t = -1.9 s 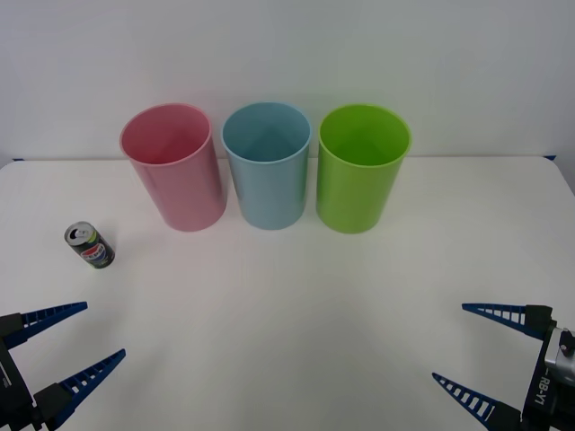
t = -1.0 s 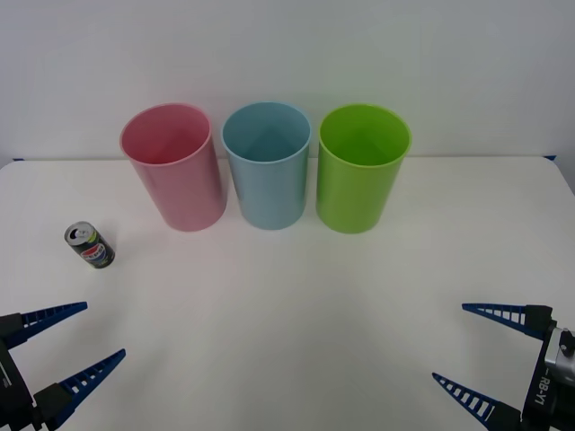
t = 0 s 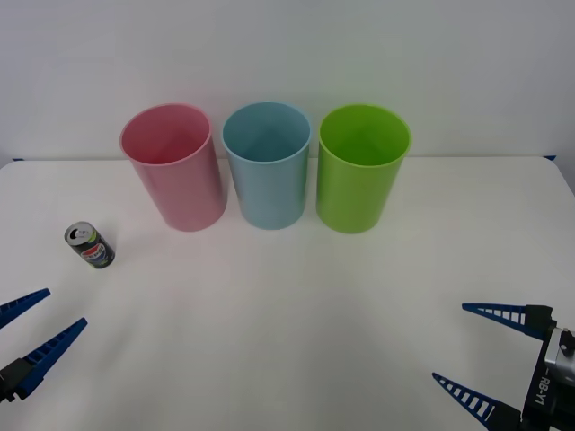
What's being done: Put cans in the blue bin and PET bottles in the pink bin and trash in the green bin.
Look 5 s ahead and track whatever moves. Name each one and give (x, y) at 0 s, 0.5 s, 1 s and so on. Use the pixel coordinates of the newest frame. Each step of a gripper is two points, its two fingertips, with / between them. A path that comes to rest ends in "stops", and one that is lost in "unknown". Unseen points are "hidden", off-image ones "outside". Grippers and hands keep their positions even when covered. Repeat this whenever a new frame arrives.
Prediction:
black Pepsi can: (90, 245) (90, 245) (90, 245) (90, 245) (90, 245) (90, 245) (90, 245) (93, 243) (97, 241) (101, 240) (101, 245)
robot's left gripper: (84, 324)/(50, 295) (55, 323)/(15, 300) (41, 314)/outside (64, 288)/(14, 279) (93, 259)/(44, 253) (117, 239)/(72, 234) (124, 232)/(79, 227) (116, 231)/(86, 228) (108, 231)/(98, 230) (115, 226)/(106, 224) (115, 230)/(107, 227)

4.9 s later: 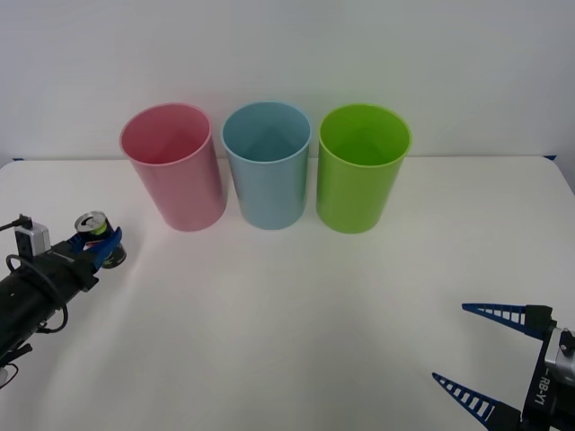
black Pepsi can: (101, 240) (102, 256) (105, 248) (119, 213) (138, 160) (162, 122) (190, 100) (220, 95) (250, 90) (256, 92) hidden
robot's left gripper: (116, 228)/(108, 225) (121, 249)/(115, 244) (126, 253)/(121, 246) (140, 207)/(135, 200) (158, 151)/(153, 145) (177, 96)/(170, 92) (212, 90)/(206, 86) (242, 81)/(236, 78) (271, 82)/(265, 79) (276, 85)/(264, 79) (288, 91)/(248, 71)

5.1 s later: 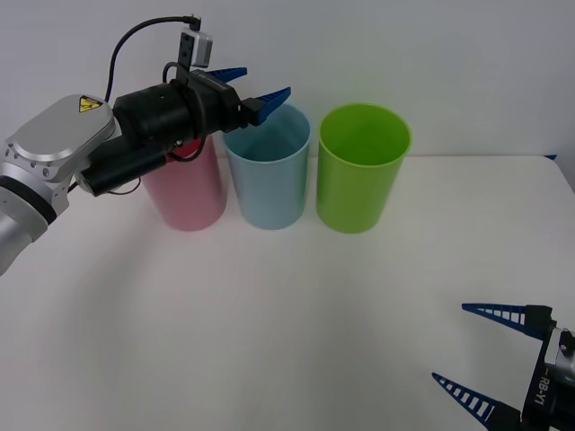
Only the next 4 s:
robot's left gripper: (288, 90)/(248, 71) (286, 82)/(247, 63) (258, 48)/(220, 27) (187, 40)/(152, 18) (95, 82)/(66, 49) (62, 164)/(36, 127) (59, 241)/(33, 200) (74, 299)/(42, 255) (95, 342)/(61, 292)

